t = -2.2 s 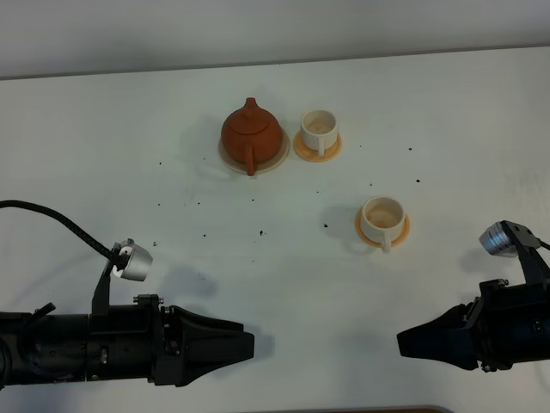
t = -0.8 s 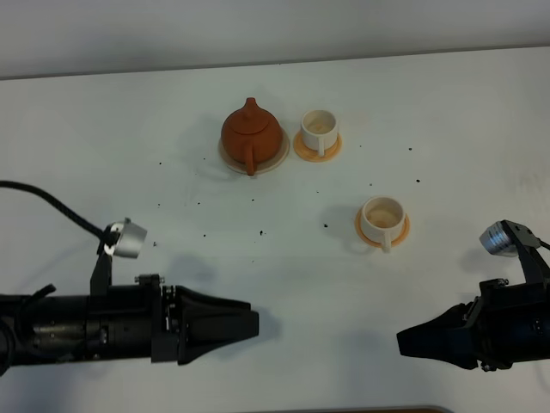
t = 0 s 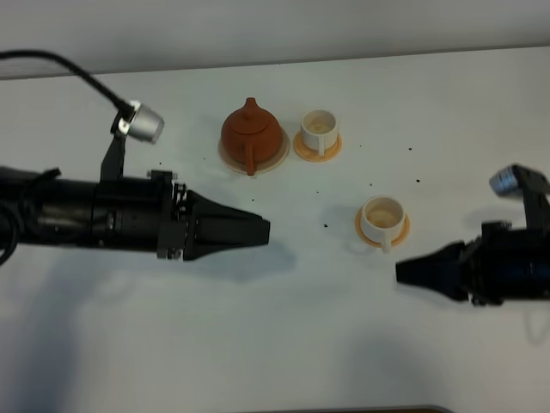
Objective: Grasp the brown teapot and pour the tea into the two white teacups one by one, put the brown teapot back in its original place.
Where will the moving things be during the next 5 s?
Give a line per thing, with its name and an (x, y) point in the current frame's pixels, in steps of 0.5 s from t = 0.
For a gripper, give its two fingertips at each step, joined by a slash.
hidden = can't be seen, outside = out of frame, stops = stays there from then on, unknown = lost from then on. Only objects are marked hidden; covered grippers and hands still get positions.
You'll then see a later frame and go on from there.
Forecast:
left gripper: (269, 232)/(261, 225) (241, 176)/(234, 171) (208, 156)/(202, 149) (204, 129)/(188, 148) (208, 131)/(191, 150) (212, 133)/(193, 152) (221, 146)/(201, 164) (227, 156)/(205, 172) (244, 137)/(221, 157) (256, 133)/(230, 148) (255, 148)/(230, 150)
right gripper: (397, 275)/(396, 268) (429, 235)/(428, 226) outside outside outside outside outside outside outside outside outside

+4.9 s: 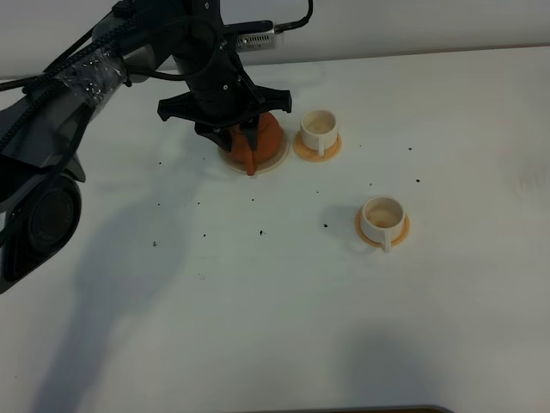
brown teapot: (252, 136) (252, 136) (252, 136) (252, 136) (252, 136) (252, 136) (250, 135) (249, 133) (244, 128) (235, 114) (239, 89)
left gripper: (253, 149)/(228, 151) (265, 144)/(240, 146) (262, 144)/(237, 146) (259, 144)/(234, 146) (263, 158)/(239, 160) (262, 161)/(239, 164) (258, 160)/(238, 163) (253, 161)/(242, 163) (238, 151)/(229, 151) (226, 136)/(216, 135) (221, 113)/(213, 110)

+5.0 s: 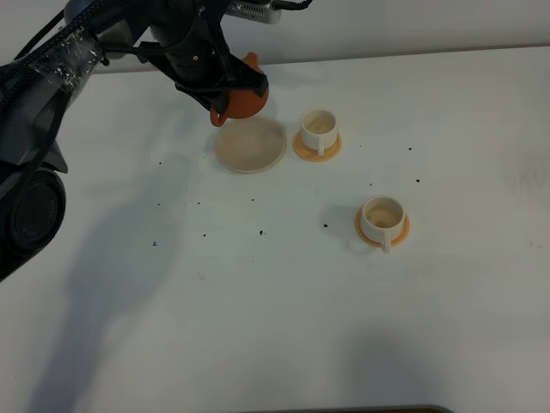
brown teapot: (239, 89) (297, 87) (337, 107) (354, 125) (339, 163) (335, 166) (330, 169) (326, 173) (327, 179) (327, 186) (330, 184)
left gripper: (221, 113)/(213, 110) (264, 106)/(258, 103) (298, 120)/(296, 113) (312, 125)/(311, 118) (297, 157)/(297, 150) (294, 158)/(294, 150) (291, 159)/(292, 151) (288, 160)/(290, 153) (291, 166)/(293, 158) (293, 171)/(296, 163) (298, 168)/(300, 160)

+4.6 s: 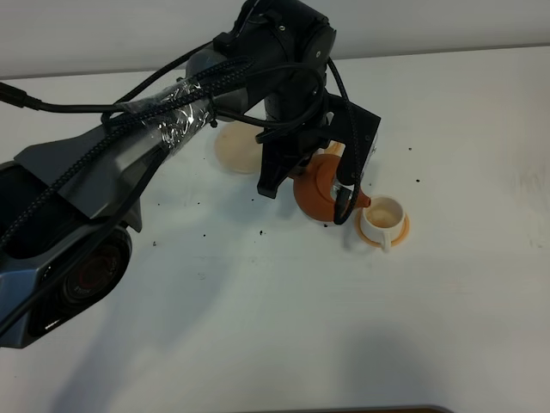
brown teapot: (327, 188) (331, 183) (334, 178) (343, 173) (342, 172) (339, 171) (340, 169) (341, 166) (343, 163) (347, 160) (348, 159)
left gripper: (294, 172)/(297, 164) (299, 167)/(301, 159) (304, 162)/(306, 154) (313, 156)/(315, 149) (313, 153)/(316, 145) (311, 149)/(314, 141) (313, 144)/(317, 136) (316, 138)/(320, 132) (320, 134)/(325, 127) (326, 129)/(330, 122) (329, 127)/(333, 120)

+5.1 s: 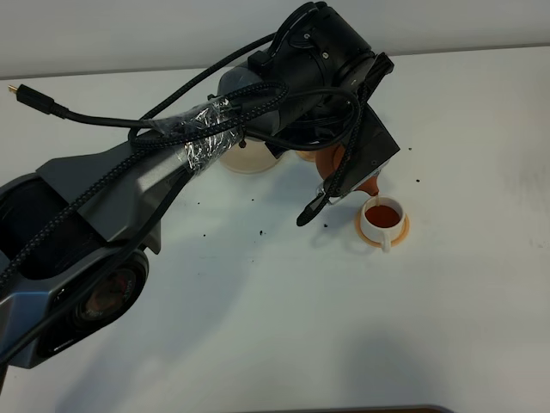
brown teapot: (348, 159) (348, 159) (345, 163) (342, 167) (339, 166) (334, 169) (315, 181) (274, 140) (262, 131) (254, 119) (263, 107)
left gripper: (329, 127)/(333, 120) (329, 127)/(333, 120) (319, 140)/(322, 133) (310, 153)/(311, 146) (301, 164)/(300, 157) (297, 181)/(292, 176) (281, 194)/(276, 189) (236, 150)/(231, 145) (226, 135)/(223, 129) (220, 118)/(219, 111) (230, 101)/(229, 94)

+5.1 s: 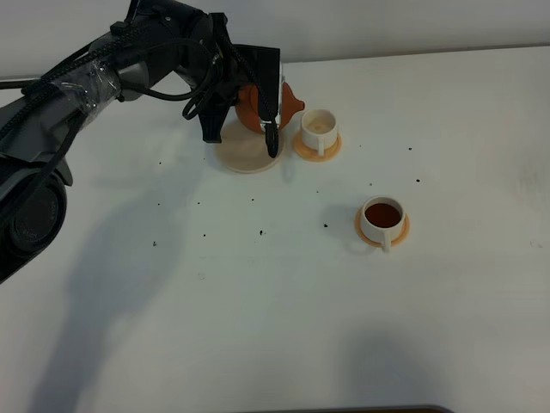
brown teapot: (265, 105) (275, 101) (271, 97) (274, 91) (279, 82) (280, 80) (281, 79) (288, 78) (292, 73) stops
left gripper: (231, 98)/(231, 91) (241, 91)/(242, 84) (239, 84)/(240, 77) (243, 73)/(245, 66) (251, 61)/(253, 55) (255, 55)/(258, 49) (260, 52)/(263, 46) (269, 49)/(271, 43) (275, 43)/(277, 37) (277, 40)/(279, 34) (282, 40)/(284, 34)

